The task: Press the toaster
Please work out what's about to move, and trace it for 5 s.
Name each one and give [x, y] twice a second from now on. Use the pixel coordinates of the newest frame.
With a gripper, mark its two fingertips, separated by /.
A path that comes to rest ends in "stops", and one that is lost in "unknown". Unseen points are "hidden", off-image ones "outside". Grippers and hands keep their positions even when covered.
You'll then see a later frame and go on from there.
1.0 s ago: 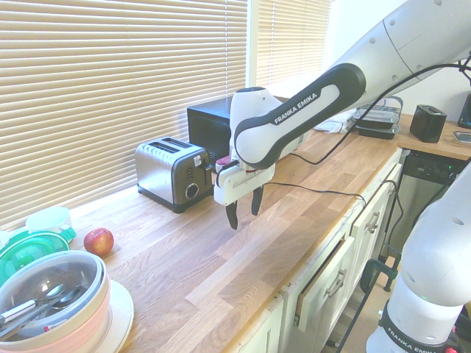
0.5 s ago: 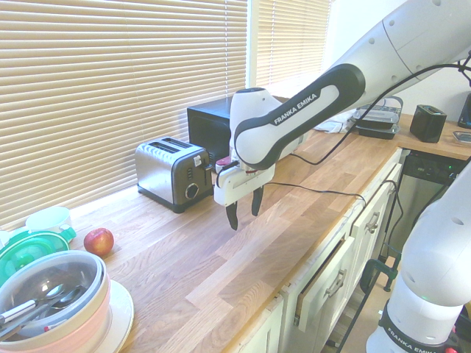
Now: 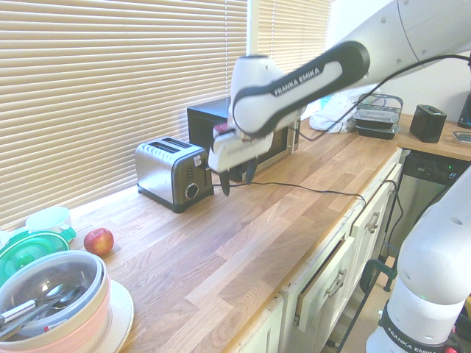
black toaster lever: [208, 168] [208, 168] [208, 168] [208, 168] [208, 168] [208, 168] [208, 168] [208, 168] [208, 169] [206, 177] [204, 180]
robot gripper: [227, 196]/[248, 184] [213, 179]/[235, 169] [200, 162]/[222, 154] [187, 146]/[210, 141] [195, 151]/[207, 148] [203, 154]/[206, 153] [206, 158]/[208, 157] [205, 163]/[208, 162] [204, 168]/[207, 167] [203, 176]/[206, 174] [201, 178]/[204, 177]

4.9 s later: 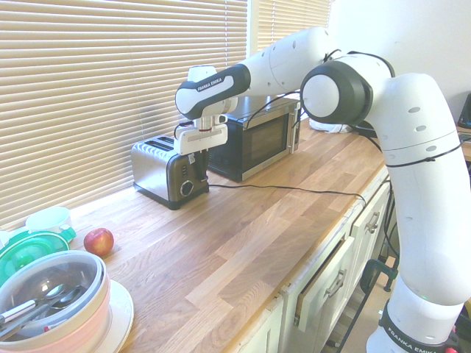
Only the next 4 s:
robot gripper: [201, 179]/[204, 178] [202, 170]/[205, 169] [222, 145]/[225, 144] [239, 159]/[242, 159] [244, 179]/[247, 178] [223, 199]/[226, 198] [221, 197]/[226, 195] [217, 199]/[228, 192] [213, 201]/[232, 190]

